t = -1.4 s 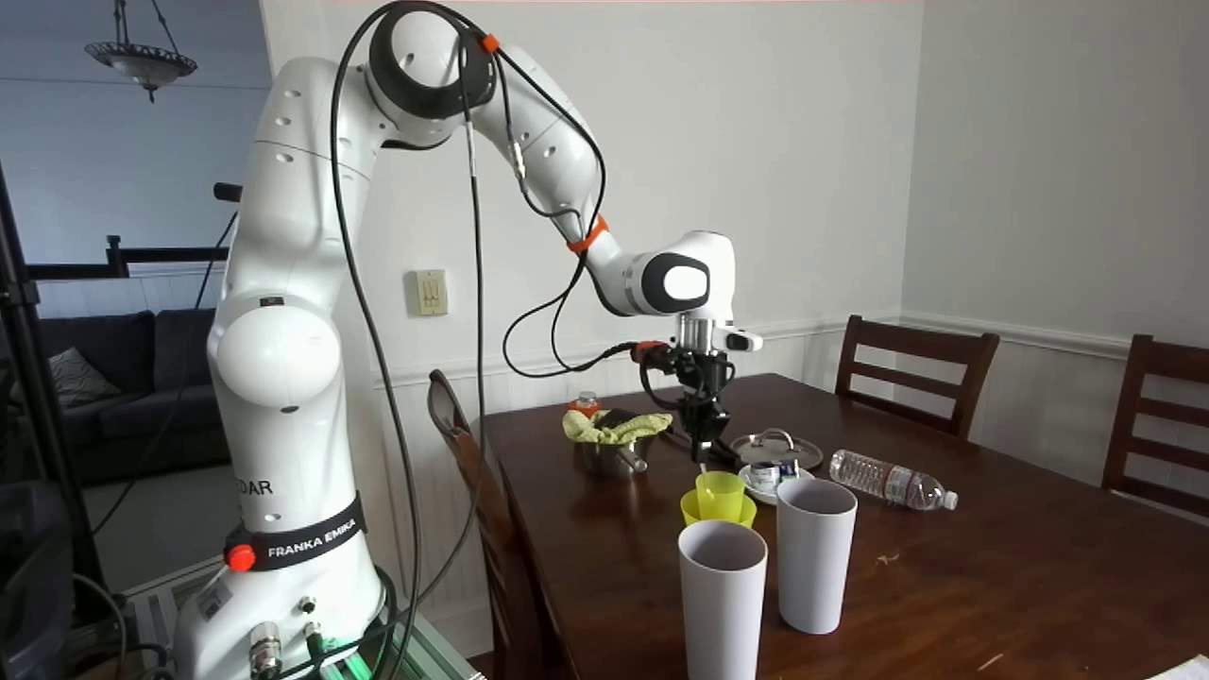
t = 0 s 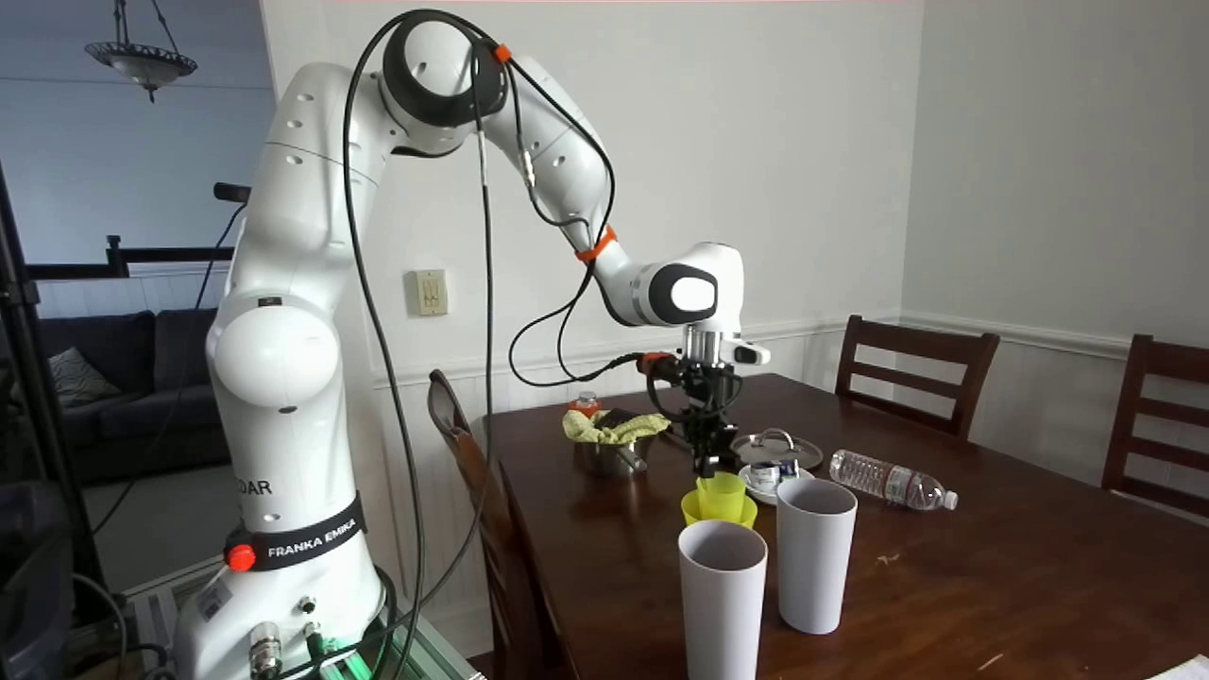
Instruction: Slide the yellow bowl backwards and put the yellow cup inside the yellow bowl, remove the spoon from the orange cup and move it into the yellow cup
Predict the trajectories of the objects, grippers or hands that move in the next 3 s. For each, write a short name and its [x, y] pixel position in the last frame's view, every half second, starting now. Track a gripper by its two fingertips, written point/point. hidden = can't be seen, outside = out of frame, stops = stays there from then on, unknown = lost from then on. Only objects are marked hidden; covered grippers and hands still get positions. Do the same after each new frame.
gripper: [709, 477]/[702, 473] [717, 481]/[696, 469] [725, 474]/[696, 458] [723, 442]/[694, 429] [711, 391]/[683, 382] [700, 358]/[675, 351] [699, 358]/[674, 351]

